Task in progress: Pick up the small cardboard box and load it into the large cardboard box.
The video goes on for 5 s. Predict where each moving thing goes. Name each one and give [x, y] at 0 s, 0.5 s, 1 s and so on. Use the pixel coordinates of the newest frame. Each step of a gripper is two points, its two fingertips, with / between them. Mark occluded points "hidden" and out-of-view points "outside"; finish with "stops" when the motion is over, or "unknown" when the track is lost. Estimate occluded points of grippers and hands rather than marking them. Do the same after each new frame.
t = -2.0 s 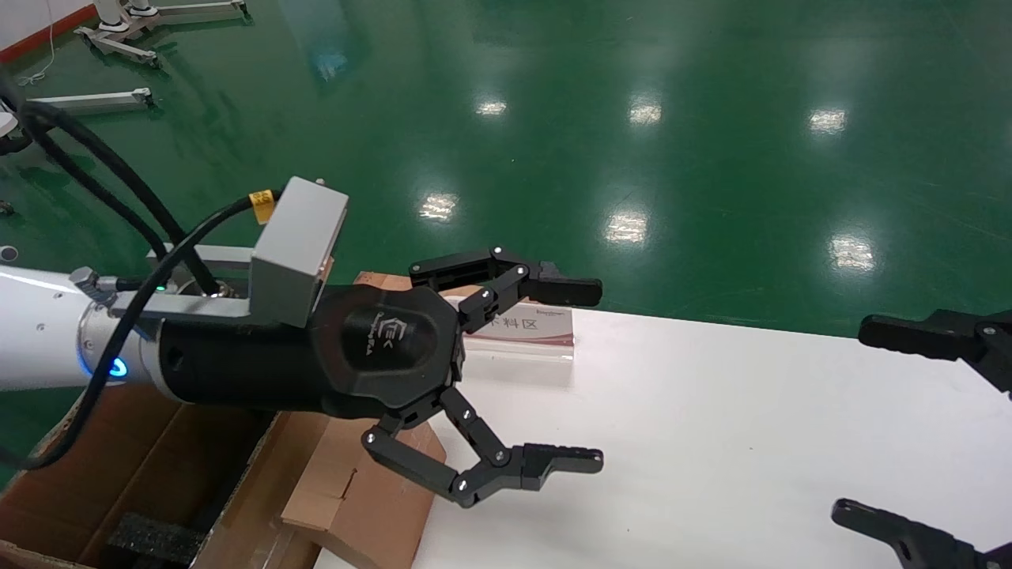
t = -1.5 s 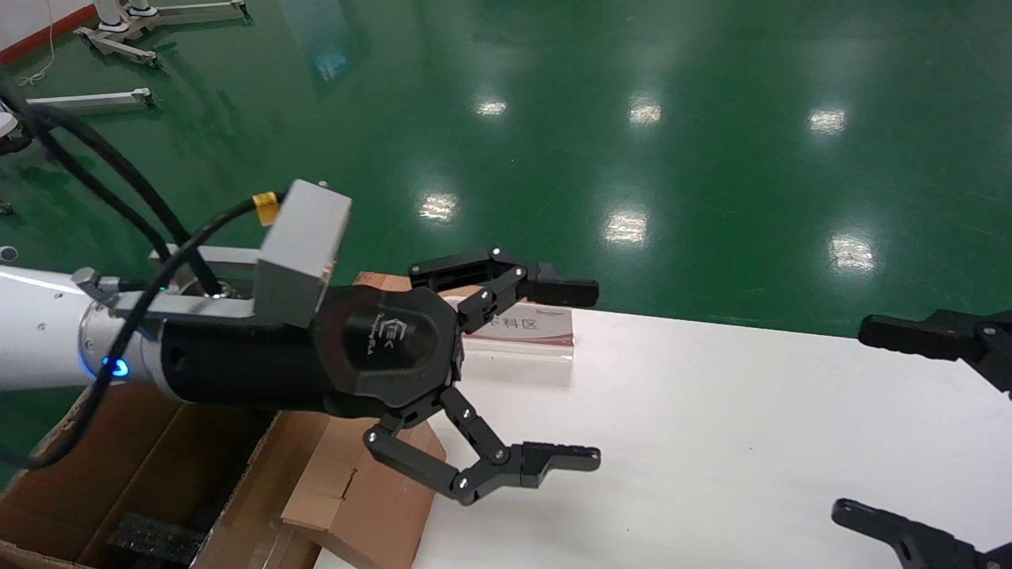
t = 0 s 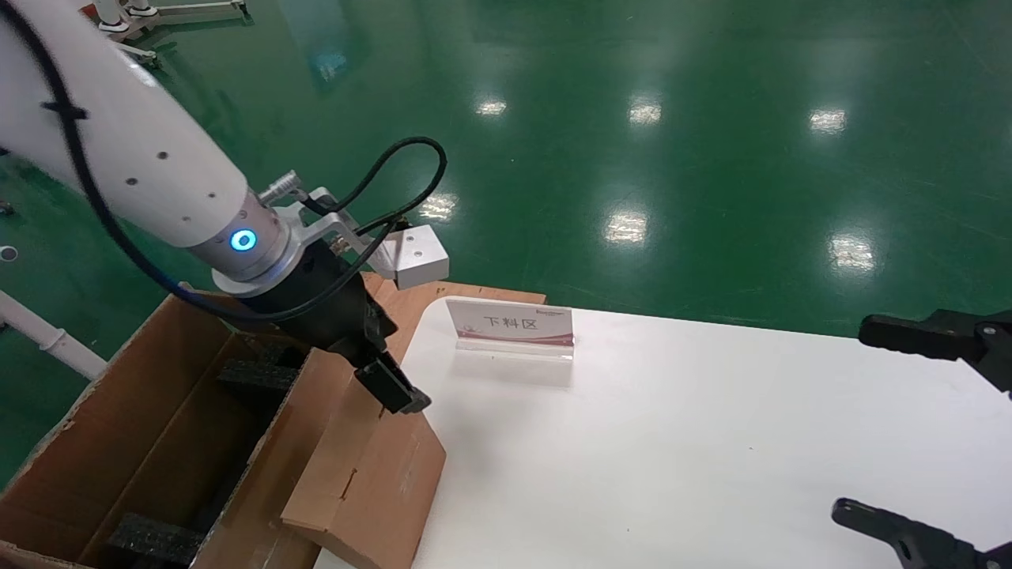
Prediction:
small cardboard box: [367, 477] [369, 474] [372, 471] [372, 471] [373, 471] [373, 471] [375, 471] [371, 455] [369, 379] [299, 213] [190, 171]
robot's left gripper: [425, 403]/[406, 342] [393, 397]/[366, 342] [393, 420]/[362, 365] [386, 442]/[352, 390] [392, 453]/[355, 403] [394, 454]/[356, 404] [392, 452]/[358, 405] [388, 446]/[365, 414] [384, 386]/[374, 374] [338, 186]/[330, 180] [193, 151]/[185, 146]
robot's right gripper: [844, 518]/[862, 327] [844, 518]/[862, 327] [844, 519]/[861, 327] [844, 519]/[861, 328] [844, 518]/[862, 327] [844, 518]/[862, 327] [839, 511]/[857, 330] [820, 475]/[835, 349] [809, 429]/[815, 380] [808, 409]/[810, 398] [808, 408]/[809, 399]

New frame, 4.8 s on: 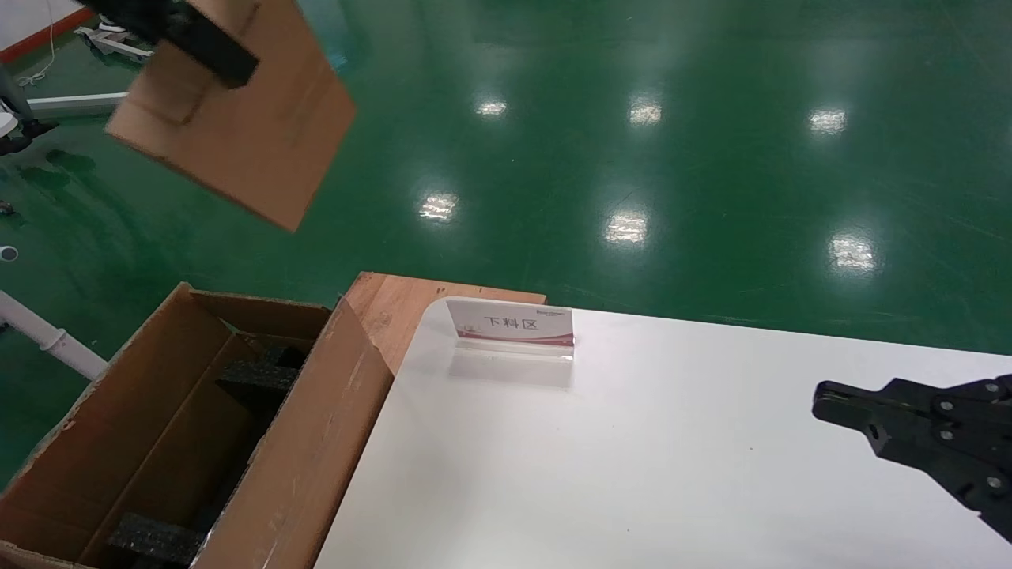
small cardboard box: [236, 98] [122, 280] [115, 360] [134, 409] [123, 416] [116, 415] [126, 400] [126, 415] [128, 407] [138, 405] [165, 421]
robot's left gripper: [253, 121]/[245, 116] [135, 262]/[127, 257] [123, 374]/[115, 370] [160, 383]/[153, 380] [153, 396]/[146, 394] [131, 386]/[124, 384] [137, 383]/[130, 381] [137, 394]/[130, 392] [133, 381]/[127, 380] [134, 378]/[125, 376] [140, 381]/[117, 375]
robot's right gripper: [808, 408]/[809, 399] [808, 411]/[810, 396] [809, 437]/[817, 374] [825, 486]/[841, 342] [841, 514]/[859, 329] stops

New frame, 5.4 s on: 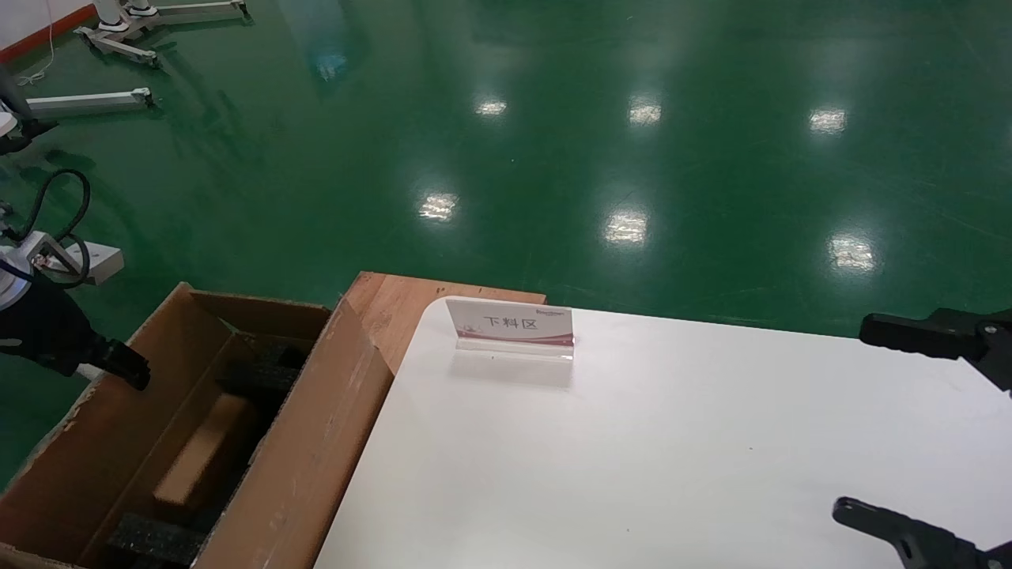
robot's left gripper: [162, 369]/[123, 357] [284, 283]/[244, 265] [391, 291]/[358, 269] [516, 367]/[494, 329] [600, 421]/[589, 353] [621, 453]/[621, 339] [588, 466]/[592, 319] stops

